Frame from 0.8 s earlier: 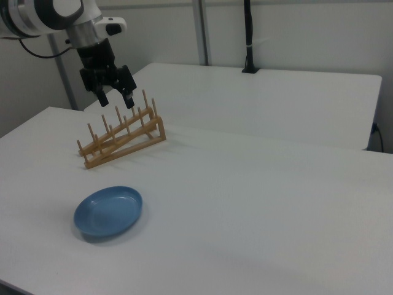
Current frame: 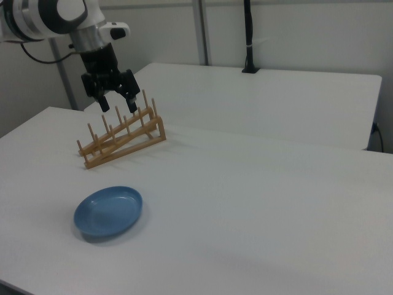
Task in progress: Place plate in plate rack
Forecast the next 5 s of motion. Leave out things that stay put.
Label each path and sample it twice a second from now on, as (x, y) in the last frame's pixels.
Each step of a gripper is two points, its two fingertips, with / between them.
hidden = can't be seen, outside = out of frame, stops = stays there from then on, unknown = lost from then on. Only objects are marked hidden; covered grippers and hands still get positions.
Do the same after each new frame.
blue plate: (108, 211) (108, 211) (108, 211) (108, 205) (108, 197) (109, 189) (107, 136) (105, 113) (102, 109) (100, 104) (99, 110)
gripper: (133, 112)/(108, 111) (145, 156)/(116, 159) (153, 198)/(135, 200) (146, 200)/(144, 200) (138, 174)/(137, 174) (137, 178)/(135, 179) (132, 125)/(131, 125) (119, 88)/(118, 88) (109, 82)/(108, 83) (105, 90)/(105, 90) (103, 99)/(103, 99)

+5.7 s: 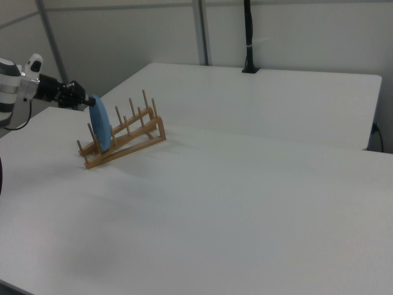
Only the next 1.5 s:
gripper: (95, 102)/(94, 104) (96, 97)/(91, 102) (108, 84)/(93, 85) (131, 105)/(109, 101)

